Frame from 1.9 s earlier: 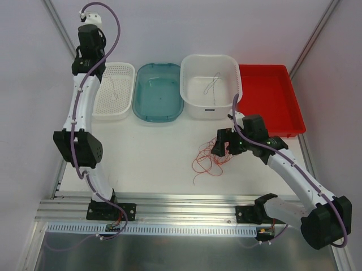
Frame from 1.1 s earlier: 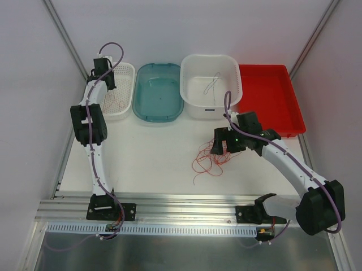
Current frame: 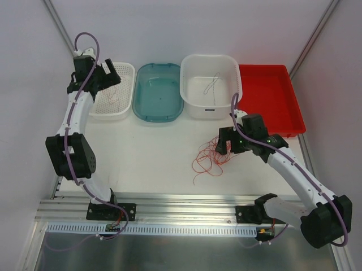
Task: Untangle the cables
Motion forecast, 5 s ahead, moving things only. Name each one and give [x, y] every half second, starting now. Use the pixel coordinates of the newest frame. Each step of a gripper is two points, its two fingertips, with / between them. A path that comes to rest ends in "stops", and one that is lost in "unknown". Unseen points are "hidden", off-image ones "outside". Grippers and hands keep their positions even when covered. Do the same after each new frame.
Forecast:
tangle of orange cables: [210, 159] [210, 160] [205, 157] [206, 155] [205, 152] [173, 143] [192, 156] [187, 156] [191, 154] [183, 151] [159, 146]
short pink cable: [215, 153] [214, 154] [208, 152] [208, 150] [204, 145] [182, 127] [191, 142] [190, 143] [191, 140] [208, 127] [229, 120]
long pink cable: [213, 155] [213, 156] [209, 155] [209, 153] [207, 149] [175, 141] [193, 154] [190, 153] [192, 152] [182, 149] [159, 143]
robot's left gripper: [103, 84]/[120, 78] [136, 119]/[153, 118] [136, 136]/[153, 135] [137, 140]/[153, 139] [137, 140]/[153, 139] [139, 141]/[155, 140] [147, 141]/[161, 140] [169, 147]/[182, 146] [174, 157]/[181, 155] [166, 151]/[166, 151] [138, 148]/[139, 148]
robot's right gripper: [216, 150]/[232, 147] [203, 159]/[218, 156] [193, 150]/[207, 146] [198, 139]/[208, 139] [195, 132]/[195, 132] [190, 105]/[190, 105] [179, 118]/[179, 118] [177, 123]/[177, 123] [183, 120]/[183, 120] [234, 100]/[234, 100] [268, 97]/[268, 97]

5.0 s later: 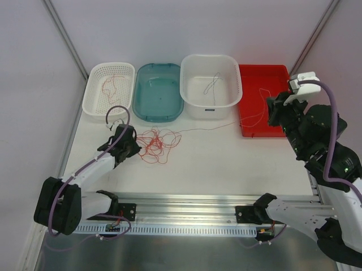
tangle of orange cables: [157, 145] [154, 147] [155, 149] [154, 150] [154, 151] stops
short pink cable: [231, 120] [211, 145] [202, 162] [202, 163] [202, 163] [210, 149] [226, 136] [230, 148] [233, 152] stops
long pink cable: [157, 143] [155, 145] [155, 146] [154, 147] [154, 148] stops
robot's left gripper: [138, 148]/[138, 148] [138, 151]/[138, 151] [139, 153]/[140, 153] [140, 154]/[140, 154] [139, 155]/[140, 155] [136, 154]/[136, 154] [132, 154]/[133, 154] [134, 153]/[135, 152] [136, 152]/[139, 151] [137, 153]/[141, 151] [139, 150]/[143, 149]
robot's right gripper: [268, 97]/[268, 97] [237, 120]/[237, 120] [211, 152]/[222, 148] [178, 166]/[184, 159] [174, 170]/[174, 170] [190, 149]/[190, 149] [220, 128]/[220, 128] [216, 151]/[216, 151] [216, 152]/[233, 150] [219, 150]/[231, 150] [226, 146]/[226, 146]

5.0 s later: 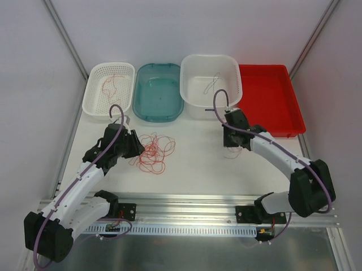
short pink cable: [232, 151] [258, 109] [260, 106] stops
long pink cable: [153, 150] [153, 150] [153, 150] [153, 150] [153, 150] [153, 150] [153, 150] [154, 150] [162, 141] [180, 120] [197, 118]
robot's left gripper: [139, 149]/[144, 148] [139, 146]/[145, 145] [139, 147]/[145, 146] [139, 147]/[145, 147] [139, 150]/[145, 148] [141, 155]/[147, 154] [143, 155]/[148, 153] [143, 157]/[148, 155] [139, 161]/[140, 161] [133, 164]/[133, 163] [120, 159]/[120, 159]
robot's right gripper: [226, 143]/[226, 143] [259, 95]/[259, 95] [260, 101]/[267, 103] [243, 96]/[262, 99] [185, 131]/[198, 127] [162, 140]/[168, 139] [158, 143]/[161, 142] [159, 143]/[159, 143] [171, 124]/[171, 124] [218, 85]/[218, 85] [251, 84]/[251, 84]

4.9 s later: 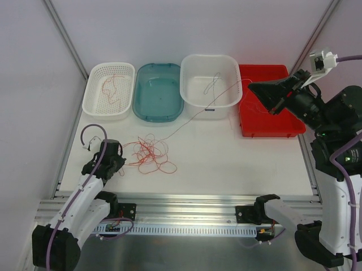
tangle of orange cables: [149, 155] [147, 152] [147, 152] [147, 152] [147, 152] [147, 152] [150, 151] [147, 155] [137, 152] [132, 151] [132, 151]
long pink cable: [196, 118] [200, 121] [193, 143] [196, 148] [196, 148] [196, 148] [194, 141] [197, 136] [215, 147] [221, 161] [218, 169]
robot's left gripper: [121, 161]/[121, 161] [120, 155]/[120, 154] [123, 155]/[123, 154] [126, 154]/[126, 154] [127, 155]/[127, 154] [127, 154]/[127, 154] [125, 154]/[126, 154] [122, 155]/[123, 155] [112, 150]/[113, 150] [113, 146]/[114, 146] [118, 147]/[120, 146]
robot's right gripper: [250, 83]/[250, 83] [252, 89]/[252, 89] [235, 139]/[246, 141] [203, 137]/[214, 133] [175, 138]/[183, 134] [172, 140]/[173, 140] [185, 113]/[185, 113] [229, 93]/[229, 93] [250, 93]/[250, 93] [222, 134]/[222, 134] [208, 165]/[216, 161]

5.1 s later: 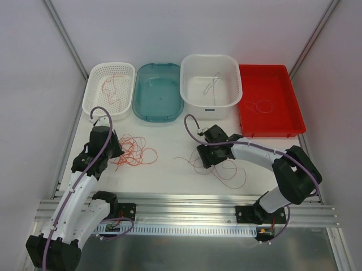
long pink cable: [218, 169] [218, 169] [219, 169] [220, 163] [229, 131] [255, 116] [261, 126] [258, 129] stops
robot's right gripper: [205, 166]/[214, 162] [204, 167]/[211, 163] [207, 165]/[207, 165] [212, 154]/[212, 154] [246, 105]/[246, 105] [290, 64]/[290, 64] [280, 84]/[289, 86] [270, 110]/[284, 119] [276, 140]/[281, 151] [274, 144]/[276, 149] [272, 142]/[272, 144]

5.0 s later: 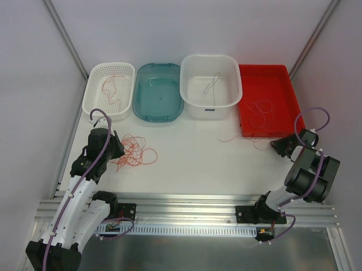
tangle of orange cables: [132, 151] [132, 151] [132, 151] [132, 151] [132, 151] [133, 153] [138, 157] [164, 162] [191, 163] stops
long pink cable: [257, 129] [262, 121] [270, 110] [266, 107] [265, 114] stops
robot's left gripper: [120, 146]/[123, 146] [120, 147]/[123, 146] [120, 147]/[123, 146] [120, 147]/[123, 146] [121, 147]/[124, 147] [126, 150]/[127, 150] [138, 154]/[138, 154] [182, 155]/[183, 155] [173, 165]/[173, 165] [168, 168]/[169, 168] [168, 167]/[168, 167]
robot's right gripper: [272, 142]/[273, 144] [274, 137]/[274, 137] [301, 83]/[301, 83] [300, 65]/[300, 65] [276, 94]/[285, 106] [235, 106]/[250, 111] [196, 139]/[209, 137] [208, 133]/[223, 132] [204, 143]/[214, 142] [202, 152]/[208, 151] [203, 155]/[206, 154]

